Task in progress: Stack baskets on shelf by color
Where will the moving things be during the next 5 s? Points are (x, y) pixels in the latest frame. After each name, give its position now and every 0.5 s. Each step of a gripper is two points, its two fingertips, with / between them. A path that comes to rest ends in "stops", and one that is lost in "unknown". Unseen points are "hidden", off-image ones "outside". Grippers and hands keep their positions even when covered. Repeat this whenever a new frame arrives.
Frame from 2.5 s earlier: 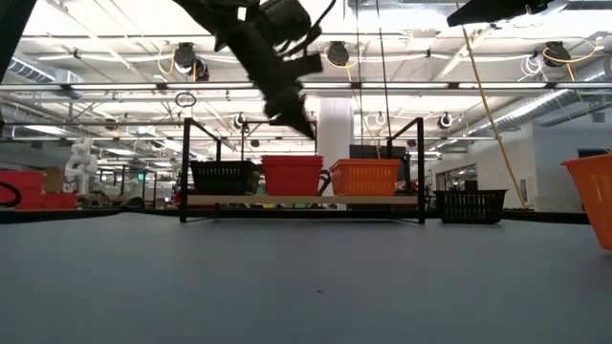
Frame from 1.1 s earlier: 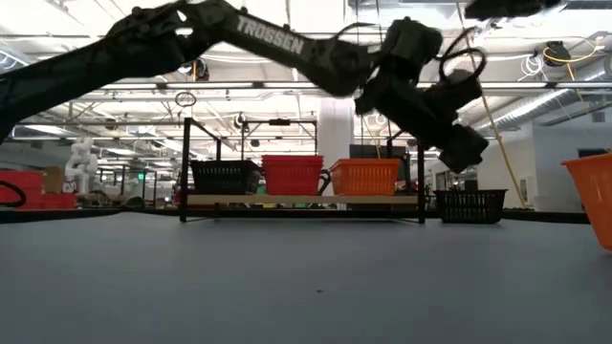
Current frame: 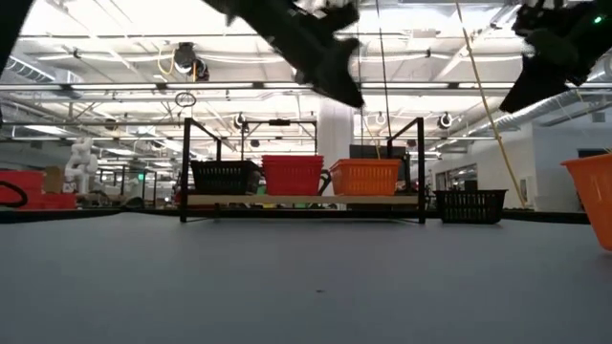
black plastic basket: (471, 206) (471, 206) (471, 206) (471, 206) (479, 207) (496, 180) (495, 77) (493, 8) (492, 15) (463, 13) (392, 34)
left gripper: (362, 107)/(361, 103) (320, 77)/(318, 74) (295, 68)/(295, 64) (289, 76)/(290, 73) (290, 75)/(291, 72) (294, 76)/(295, 72) (341, 49)/(339, 46) (388, 20)/(381, 18) (415, 7)/(405, 0) (409, 8)/(405, 1) (361, 32)/(361, 28)
right gripper: (503, 113)/(500, 108) (491, 137)/(488, 134) (476, 164)/(473, 161) (482, 194)/(479, 190) (501, 219)/(499, 212) (512, 172)/(510, 166) outside outside (563, 7)/(557, 0) (531, 6)/(526, 1) (497, 10)/(493, 2)

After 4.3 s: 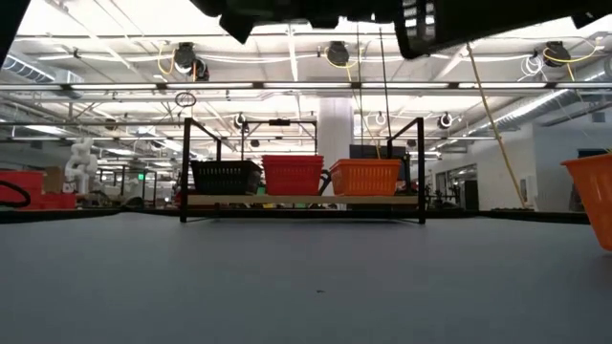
black plastic basket: (481, 15) (435, 10) (327, 72) (276, 111) (231, 149) (225, 170) (226, 175) stops
orange plastic basket: (597, 199) (597, 199) (597, 199) (597, 199) (597, 199) (597, 199) (597, 199) (597, 199) (597, 199) (592, 183) (554, 103)
left gripper: (421, 11)/(415, 2) (392, 3)/(389, 0) (316, 75)/(318, 70) (270, 112)/(272, 107) (230, 145)/(231, 141) (228, 147)/(231, 144) (271, 121)/(274, 118) (439, 35)/(434, 32) (608, 143)/(602, 129) (601, 193)/(601, 181) (530, 118)/(529, 109)
right gripper: (553, 4)/(547, 0) (497, 10)/(493, 2) outside outside (459, 52)/(452, 33) (459, 84)/(462, 58) (482, 107)/(486, 88) (560, 130)/(526, 99) (610, 120)/(583, 107) (598, 105)/(566, 91) (552, 74)/(520, 50)

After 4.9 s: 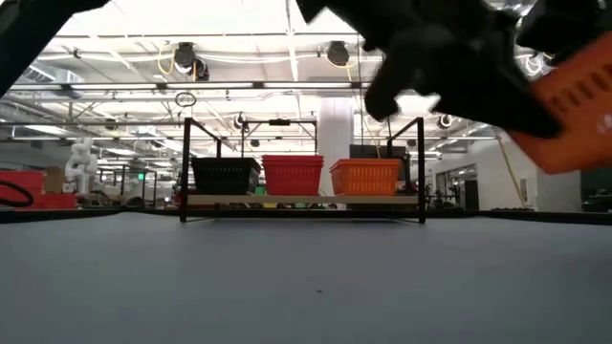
orange plastic basket: (574, 111) (475, 71) (384, 45) (374, 95) (372, 131) (368, 147) (363, 155) (363, 157) (361, 157) (362, 157) (362, 145)
left gripper: (558, 132)/(557, 122) (417, 63)/(419, 55) (340, 35)/(343, 29) (359, 91)/(361, 86) (366, 128)/(368, 124) (364, 143)/(366, 139) (360, 144)/(362, 142) (363, 144)/(365, 141) (362, 144)/(365, 141) (364, 146)/(366, 143) (364, 139)/(365, 135)
right gripper: (557, 67)/(518, 40) (536, 104)/(525, 90) (513, 110)/(512, 87) (505, 107)/(511, 81) stops

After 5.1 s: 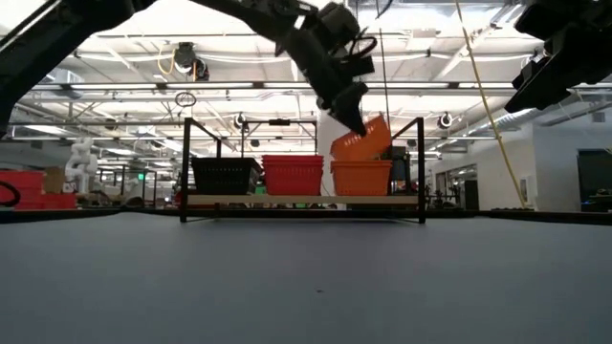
orange plastic basket: (362, 142) (351, 149) (355, 174) stops
left gripper: (363, 137)/(365, 133) (353, 143)/(355, 140) (358, 144)/(361, 141) (353, 108)/(357, 103) (265, 63)/(264, 56) (203, 67)/(201, 63) (191, 76)/(189, 73) (183, 74)/(181, 70) (173, 97)/(171, 93) (163, 120)/(161, 117) (163, 120)/(161, 117)
right gripper: (505, 110)/(513, 84) (501, 104)/(510, 80) (501, 103)/(510, 80) (475, 83)/(475, 73) (472, 24)/(473, 18) (489, 52)/(488, 47) (494, 69)/(493, 64) stops

